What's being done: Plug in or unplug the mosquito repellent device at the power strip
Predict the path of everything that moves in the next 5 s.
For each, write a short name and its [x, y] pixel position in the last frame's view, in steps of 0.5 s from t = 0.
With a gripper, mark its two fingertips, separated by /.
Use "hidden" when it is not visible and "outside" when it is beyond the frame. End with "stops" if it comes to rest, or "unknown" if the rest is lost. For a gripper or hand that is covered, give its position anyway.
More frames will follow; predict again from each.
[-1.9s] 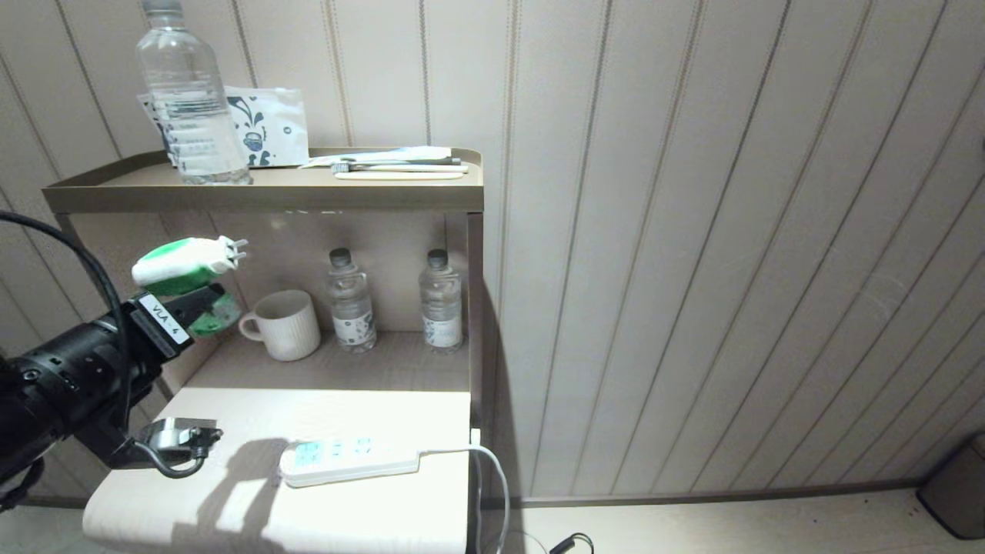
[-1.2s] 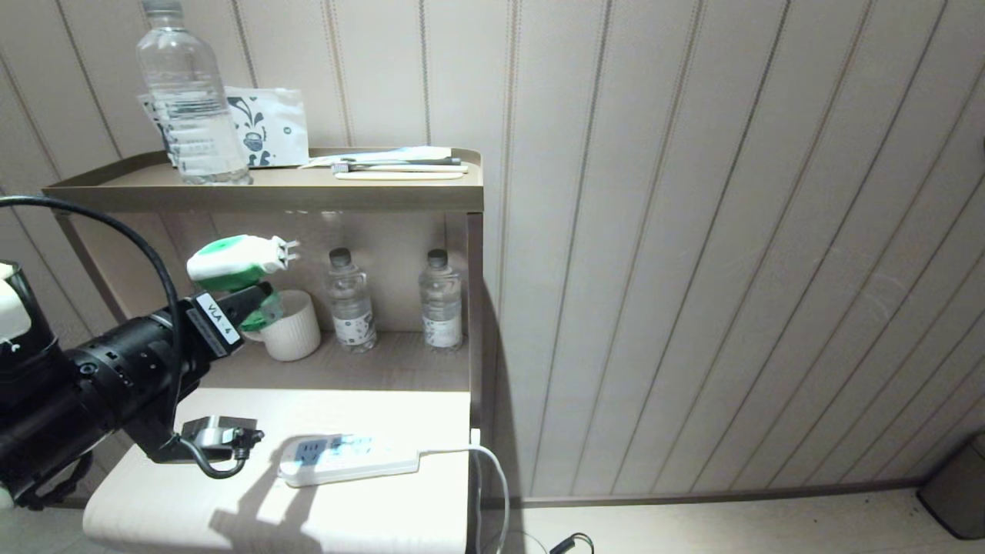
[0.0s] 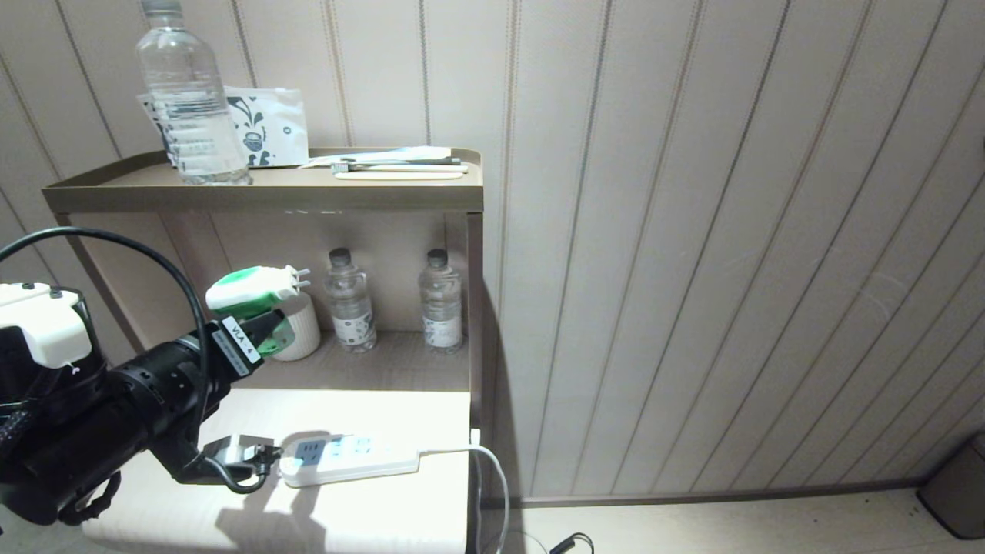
green and white mosquito repellent device: [257, 305] [258, 304] [259, 303] [259, 307] [265, 315] [281, 333] [286, 342] [286, 345] [287, 344] [292, 343] [296, 343]
robot's left gripper: [283, 310]/[254, 326] [284, 310]/[256, 325] [285, 309]/[256, 324] [285, 312]/[256, 327] [287, 323]/[256, 335] [301, 338]/[269, 349] [310, 355]/[277, 365] [309, 357]/[276, 367] [308, 355]/[275, 365] [318, 353]/[286, 364] [320, 354]/[287, 365]

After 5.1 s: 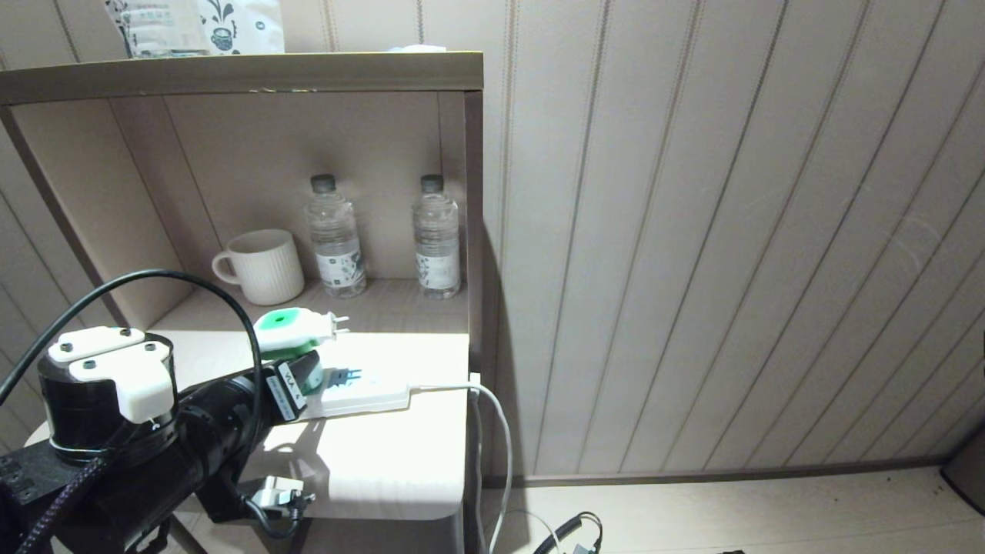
green and white mosquito repellent device: [295, 343] [292, 343] [288, 346] [285, 348] [297, 338] [311, 328] [317, 326] [323, 325] stops
robot's left gripper: [319, 354]/[287, 365] [315, 352]/[282, 363] [310, 356]/[278, 367] [308, 358]/[275, 369] [313, 350]/[277, 362] [331, 348]/[271, 367] [322, 335]/[258, 369] [268, 226]/[243, 311] [180, 200]/[211, 307] [151, 205]/[228, 300] [134, 286]/[226, 336]

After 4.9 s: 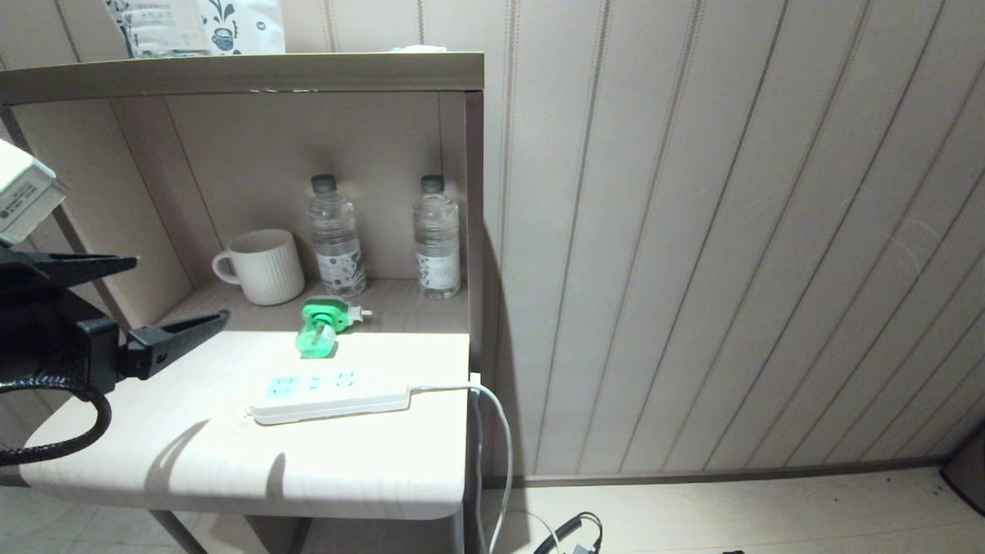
green and white mosquito repellent device: [326, 325] [326, 325] [326, 325] [326, 325] [326, 325] [326, 325] [321, 323] [314, 322] [287, 295] [251, 327] [197, 289]
robot's left gripper: [138, 259]/[230, 313] [115, 324]/[210, 363] [160, 316]/[256, 318] [244, 332]/[336, 316] [275, 337]/[353, 318] [286, 342]/[361, 325] [288, 332]/[338, 325] [294, 330]/[327, 326] [266, 297]/[301, 293] [227, 339]/[265, 336] [176, 302]/[211, 295]

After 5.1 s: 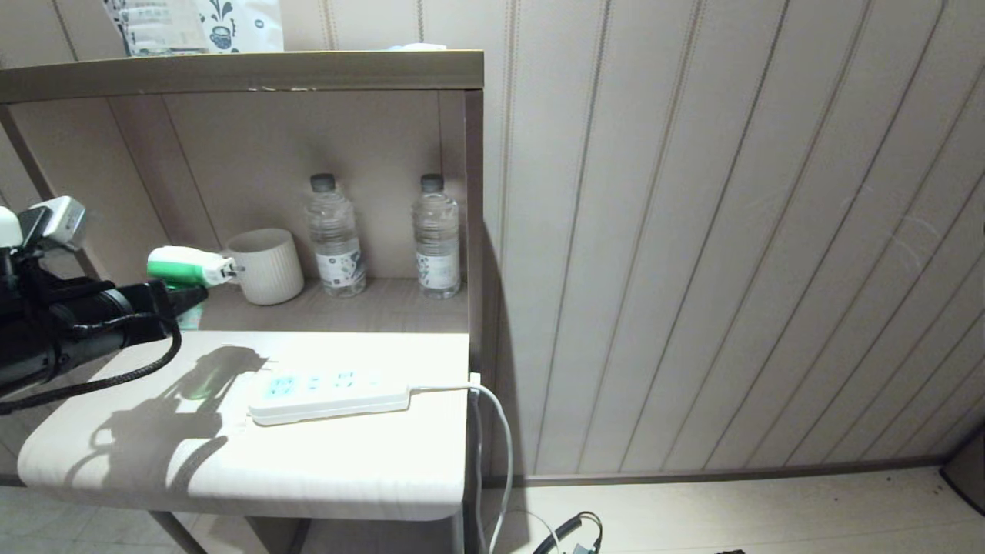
green and white mosquito repellent device: [189, 282] [186, 305] [188, 326] [193, 347] [190, 356] [185, 355] [183, 352] [181, 342] [179, 331] [176, 325] [172, 322]
robot's left gripper: [175, 298]/[209, 290] [177, 317]/[209, 314] [178, 340]/[209, 336] [173, 339]/[206, 335] [167, 368]/[204, 363] [168, 371]/[205, 366] [169, 361]/[205, 354] [171, 345]/[206, 338] [170, 341]/[204, 334] [160, 332]/[195, 325] [158, 332]/[194, 325]

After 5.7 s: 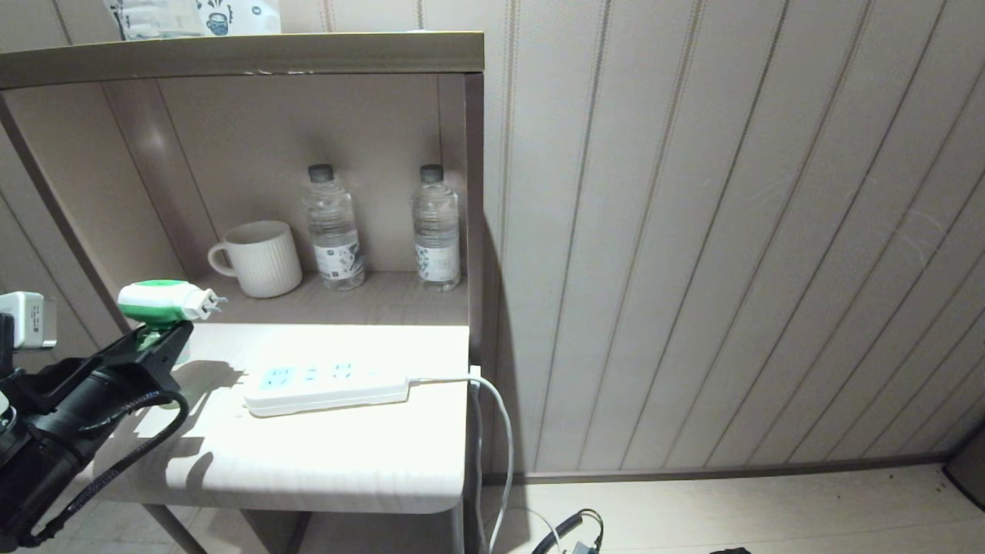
green and white mosquito repellent device: [166, 319] [165, 317] [166, 318] [169, 324] [175, 332] [177, 339] [176, 345] stops
robot's left gripper: [153, 329]/[189, 323] [151, 329]/[188, 322] [151, 329]/[188, 322] [154, 331]/[190, 324] [160, 340]/[195, 333] [168, 358]/[202, 350] [169, 359]/[203, 351] [181, 360]/[213, 354] [181, 359]/[213, 353] [171, 361]/[225, 351] [150, 358]/[219, 346]

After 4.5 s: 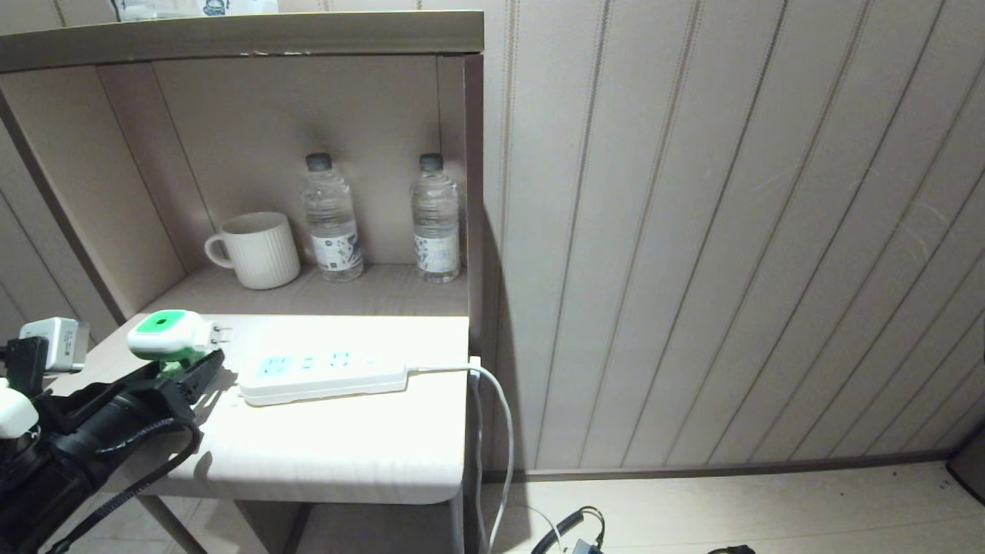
robot's left gripper: [171, 361]/[224, 352] [151, 358]/[220, 346] [144, 367]/[221, 358] [135, 360]/[215, 351] [124, 357]/[207, 351] [80, 364]/[172, 359] outside/[36, 343] outside outside [16, 387]/[18, 388] [70, 386]/[81, 389]

